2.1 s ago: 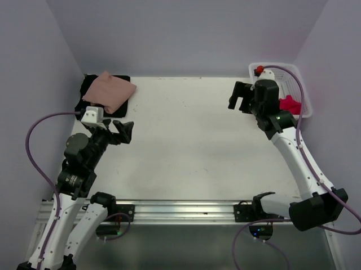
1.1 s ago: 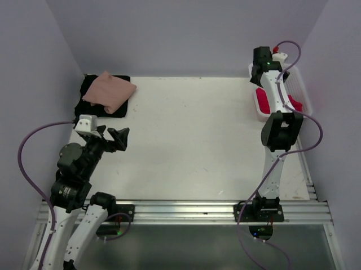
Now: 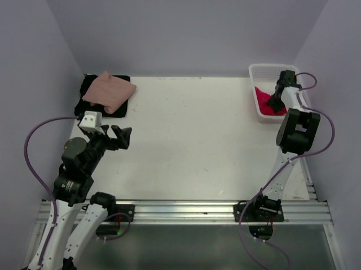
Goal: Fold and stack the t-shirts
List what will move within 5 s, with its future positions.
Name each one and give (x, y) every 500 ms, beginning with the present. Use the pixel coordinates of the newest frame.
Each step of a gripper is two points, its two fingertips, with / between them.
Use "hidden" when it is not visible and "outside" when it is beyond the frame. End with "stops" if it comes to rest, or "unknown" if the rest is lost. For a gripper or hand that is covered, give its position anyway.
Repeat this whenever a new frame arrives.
red t-shirt: (277, 103) (234, 71) (206, 109) (185, 142) (174, 164) (174, 164) (174, 164) (174, 164) (168, 144) (160, 119) (164, 130)
robot's left gripper: (109, 125)/(130, 128) (110, 125)/(131, 128) (109, 125)/(130, 128) (111, 125)/(131, 127) (117, 125)/(136, 128) (142, 139)/(157, 142) (147, 150)/(161, 151) (160, 151)/(164, 151) (164, 114)/(164, 114) (159, 104)/(159, 104) (168, 95)/(168, 95)
robot's right gripper: (270, 108)/(274, 111) (251, 65)/(255, 66) (202, 100)/(205, 99) (179, 139)/(182, 136) (182, 121)/(199, 113) (195, 117)/(215, 112) (198, 119)/(219, 115) (201, 128)/(221, 124) (198, 140)/(217, 136) (195, 140)/(213, 137) (197, 137)/(216, 134)

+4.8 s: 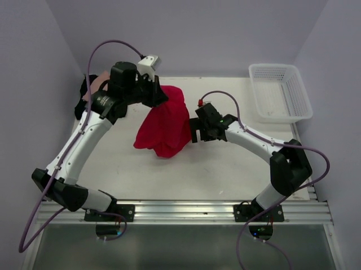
red t-shirt: (165, 123) (163, 144) (161, 163) (161, 163) (161, 163) (164, 163) (171, 165) stops
robot's left gripper: (167, 98)/(167, 98) (158, 109)/(161, 110) (152, 132)/(169, 135) (173, 167)/(187, 179) (163, 171)/(175, 180) (172, 166)/(172, 166) (169, 145)/(171, 146) (162, 144)/(176, 152) (165, 170)/(176, 180) (183, 183)/(192, 196) (166, 176)/(176, 185)
robot's right gripper: (195, 139)/(214, 136) (211, 126)/(232, 127) (219, 125)/(240, 126) (220, 125)/(241, 126) (226, 125)/(248, 128) (227, 127)/(248, 129) (223, 129)/(244, 131) stops

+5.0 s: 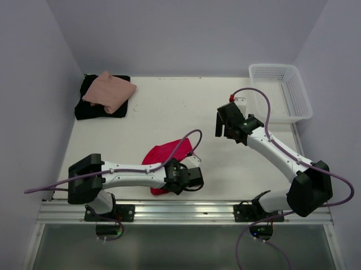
red t-shirt: (171, 167) (172, 166) (173, 165) (171, 164) (170, 163) (168, 162) stops
robot's left gripper: (164, 175)/(175, 184) (159, 170)/(170, 178) (162, 169)/(175, 179) (160, 164)/(174, 174) (156, 161)/(168, 168) (154, 159)/(163, 164) (154, 163)/(156, 165) (150, 166)/(154, 168) (147, 167)/(151, 169) (144, 169)/(147, 171) (148, 169)/(151, 170)

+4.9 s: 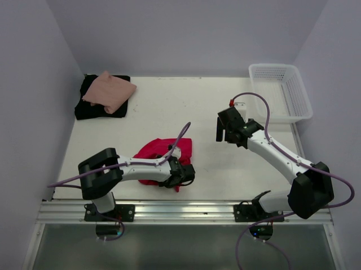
red t-shirt: (165, 162) (166, 162) (166, 161) (166, 161) (166, 161) (166, 161) (166, 161) (165, 161) (163, 154) (160, 137) (158, 131)
robot's left gripper: (147, 169)/(150, 170) (153, 166)/(155, 167) (155, 164)/(155, 164) (152, 162)/(156, 164) (152, 162)/(156, 165) (151, 164)/(154, 166) (150, 166)/(150, 166) (162, 145)/(162, 145) (152, 106)/(152, 106) (148, 72)/(148, 72) (140, 65)/(140, 65)
robot's right gripper: (223, 137)/(244, 138) (223, 137)/(244, 138) (223, 138)/(243, 139) (223, 138)/(244, 139) (223, 138)/(244, 139) (223, 138)/(244, 139) (223, 139)/(244, 140) (224, 139)/(245, 140) (223, 139)/(243, 140) (200, 145)/(217, 145) (179, 152)/(192, 152)

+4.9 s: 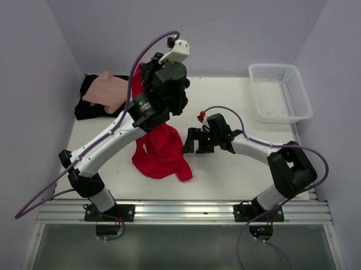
red t-shirt: (158, 131) (157, 130) (155, 126) (158, 133) (158, 134) (154, 122) (153, 123) (153, 144) (151, 140) stops
robot's left gripper: (142, 65)/(142, 65) (136, 65)/(136, 65) (127, 56)/(127, 56) (135, 50)/(135, 50) (140, 46)/(140, 46) (141, 44)/(141, 44) (111, 21)/(111, 21) (154, 56)/(154, 56) (138, 56)/(138, 56) (129, 54)/(129, 54) (119, 61)/(119, 61)
robot's right gripper: (182, 152)/(196, 152) (173, 163)/(181, 162) (181, 156)/(181, 156) (176, 188)/(177, 187) (176, 216)/(176, 198) (179, 160)/(197, 150) (191, 143)/(212, 138) (183, 152)/(202, 147) (177, 165)/(193, 158) (157, 188)/(168, 180) (141, 182)/(149, 174)

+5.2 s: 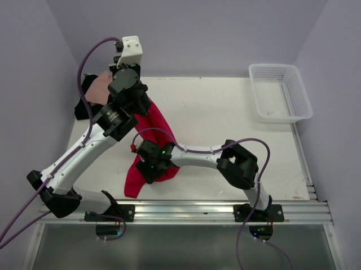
red t-shirt: (150, 141) (150, 140) (150, 140) (161, 139) (168, 128) (173, 118) (198, 118) (206, 116) (195, 124) (179, 102) (158, 80)
robot's left gripper: (117, 63)/(117, 63) (115, 65)/(115, 65) (114, 69)/(114, 69) (102, 74)/(102, 74) (61, 46)/(61, 46) (96, 28)/(96, 28) (168, 20)/(168, 20) (151, 49)/(151, 49) (178, 22)/(178, 22) (104, 43)/(104, 43) (43, 44)/(43, 44)
robot's right gripper: (148, 182)/(156, 175) (156, 177)/(157, 176) (168, 170)/(168, 170) (203, 122)/(204, 122) (249, 82)/(249, 82) (279, 71)/(279, 71) (271, 65)/(271, 65) (283, 66)/(284, 66) (251, 60)/(251, 60) (247, 60)/(247, 60) (286, 58)/(287, 58)

